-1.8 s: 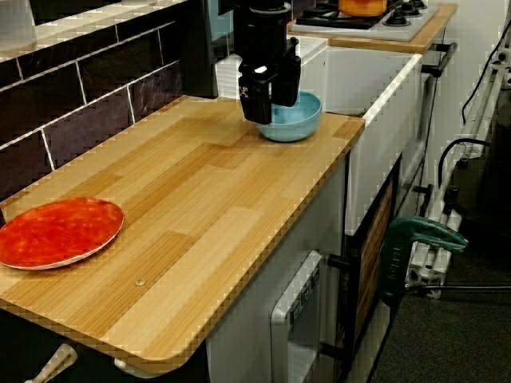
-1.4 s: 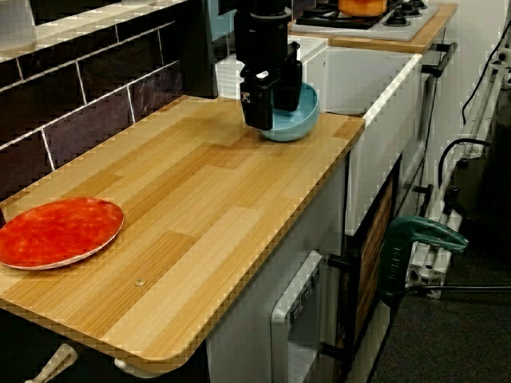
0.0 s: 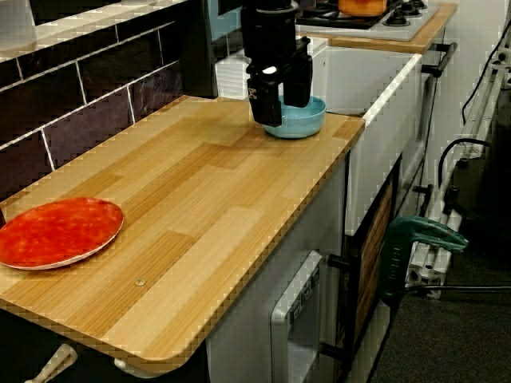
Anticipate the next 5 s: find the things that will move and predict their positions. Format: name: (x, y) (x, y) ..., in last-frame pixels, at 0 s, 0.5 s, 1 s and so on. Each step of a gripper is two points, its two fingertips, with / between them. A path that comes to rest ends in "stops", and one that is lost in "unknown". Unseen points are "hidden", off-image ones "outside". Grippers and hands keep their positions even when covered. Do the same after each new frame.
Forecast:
light blue bowl: (292, 117) (289, 118) (287, 120) (278, 127) (246, 152) (215, 177) (200, 173) (212, 128) (224, 82) (240, 90) (256, 97)
black robot gripper: (269, 124)/(297, 105) (267, 130)/(288, 112) (264, 136)/(279, 119) (255, 147)/(265, 131) (224, 180)/(233, 161) (192, 213)/(202, 191) (178, 211)/(187, 189) (190, 157)/(199, 138) (203, 104)/(211, 88) (220, 106)/(229, 89) (236, 108)/(247, 91)

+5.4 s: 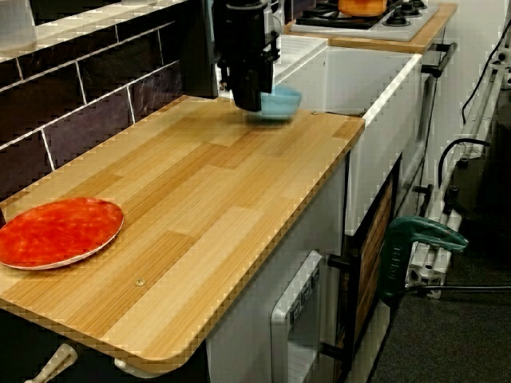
light blue bowl: (269, 103) (270, 106) (268, 109) (264, 111) (260, 113) (241, 127) (212, 148) (196, 161) (191, 165) stops
black robot gripper: (250, 109)/(261, 93) (240, 112)/(260, 94) (232, 119)/(257, 97) (226, 134)/(254, 106) (221, 148)/(250, 114) (199, 169)/(231, 130) (166, 195)/(202, 152) (144, 210)/(182, 166) (138, 209)/(177, 168) (147, 195)/(185, 161) (161, 173)/(199, 142)

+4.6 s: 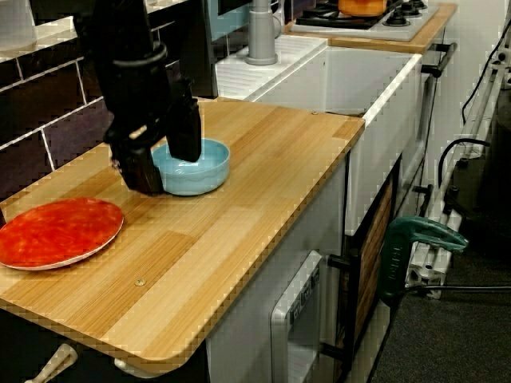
light blue bowl: (189, 166) (189, 166) (189, 166) (199, 166) (215, 166) (231, 167) (234, 167) (234, 167) (239, 164) (248, 158) (272, 143)
black robot gripper: (148, 192)/(187, 160) (154, 169)/(192, 139) (121, 151)/(158, 123) (125, 148)/(161, 122) (153, 156)/(188, 131) (181, 164)/(215, 139) (196, 176)/(230, 148) (182, 199)/(221, 168) (194, 191)/(234, 163) (214, 175)/(252, 151) (236, 155)/(273, 135)

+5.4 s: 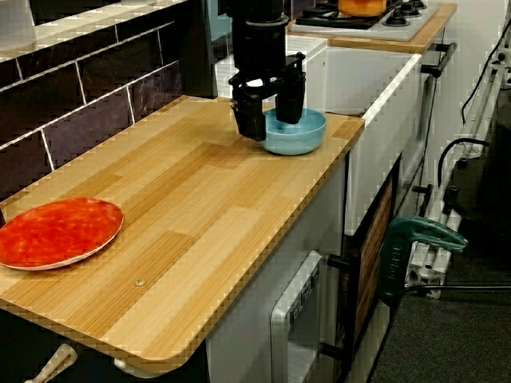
light blue bowl: (291, 131) (309, 122) (312, 120) (312, 120) (312, 120) (312, 120) (312, 120) (292, 117) (267, 114) (255, 113) (240, 126)
black robot gripper: (254, 139)/(289, 122) (271, 132)/(303, 117) (278, 117)/(311, 103) (285, 105)/(316, 91) (299, 106)/(318, 98) (303, 112)/(316, 108) (302, 122)/(311, 118) (279, 122)/(287, 118) (253, 118)/(260, 114) (243, 117)/(251, 113) (229, 131)/(237, 127)

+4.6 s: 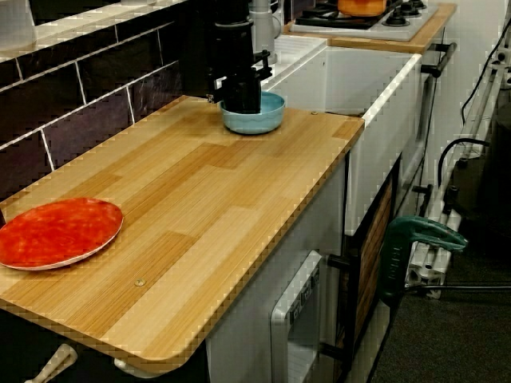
light blue bowl: (253, 113) (236, 129) (219, 146) (202, 163) (191, 181) (183, 196) (181, 199) (181, 199) (181, 199) (181, 199) (187, 195)
black robot gripper: (241, 117)/(249, 113) (225, 135)/(234, 130) (210, 153)/(218, 148) (194, 172)/(203, 166) (186, 191)/(195, 186) (182, 206)/(193, 200) (192, 200)/(203, 195) (150, 180)/(160, 175) (129, 212)/(140, 206) (117, 248)/(129, 240) (127, 242)/(138, 234)

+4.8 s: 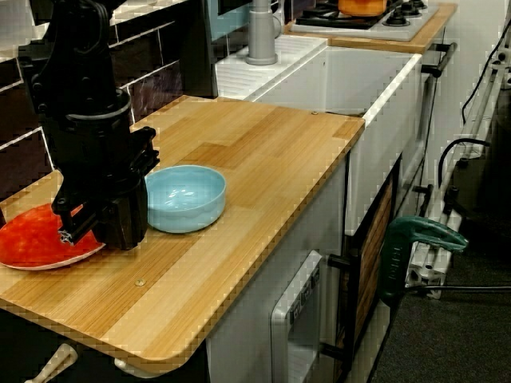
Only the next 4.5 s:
light blue bowl: (181, 199) (194, 188) (208, 178) (232, 161) (254, 147) (273, 134) (292, 122) stops
red plate: (59, 233) (62, 229) (65, 224) stops
black robot gripper: (120, 247)/(132, 239) (137, 234)/(148, 227) (155, 220)/(164, 214) (183, 200)/(192, 194) (209, 180)/(219, 175) (233, 163)/(242, 158) (257, 145)/(266, 141) (264, 121)/(272, 118) (275, 106)/(284, 103) (295, 104)/(304, 101)

